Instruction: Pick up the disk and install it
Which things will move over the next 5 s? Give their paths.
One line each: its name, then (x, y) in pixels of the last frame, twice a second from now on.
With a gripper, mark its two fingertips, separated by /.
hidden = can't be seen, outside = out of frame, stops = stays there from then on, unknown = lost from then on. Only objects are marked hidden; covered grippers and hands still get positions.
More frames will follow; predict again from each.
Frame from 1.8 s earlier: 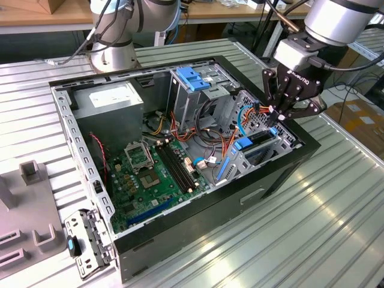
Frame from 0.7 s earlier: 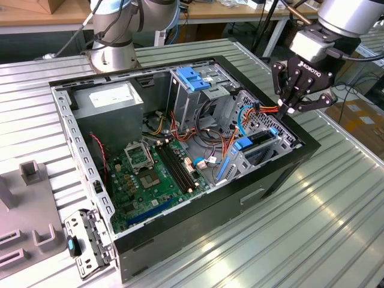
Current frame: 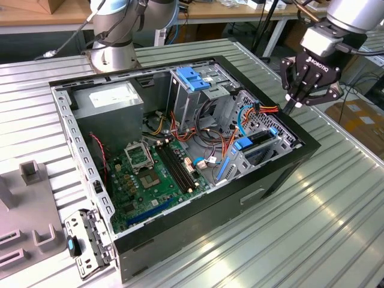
gripper: (288, 111)/(288, 111) (288, 110)/(288, 110) (288, 110)/(288, 110) (281, 103)/(281, 103) (280, 103)/(281, 103) (280, 103)/(281, 103) (280, 103)/(281, 103) (281, 103)/(281, 103) (280, 104)/(281, 104) (280, 105)/(282, 105) (278, 104)/(284, 106)

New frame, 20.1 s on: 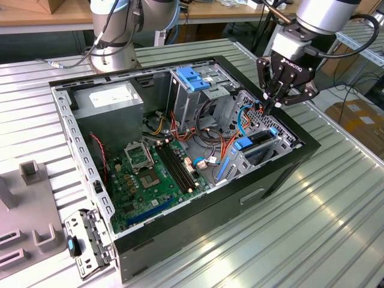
black SATA power connector with coloured wires: (265, 113) (264, 114) (264, 114) (263, 115) (262, 116) (261, 116) (260, 118) (260, 121) (261, 123) (262, 124) (262, 125)
gripper: (267, 109)/(270, 111) (266, 110)/(269, 112) (266, 110)/(268, 112) (265, 111)/(268, 113) (265, 111)/(267, 113) (264, 112)/(266, 114) (263, 113)/(265, 115) (264, 118)/(267, 120) (265, 118)/(267, 120) (265, 119)/(267, 121) (267, 121)/(269, 123)

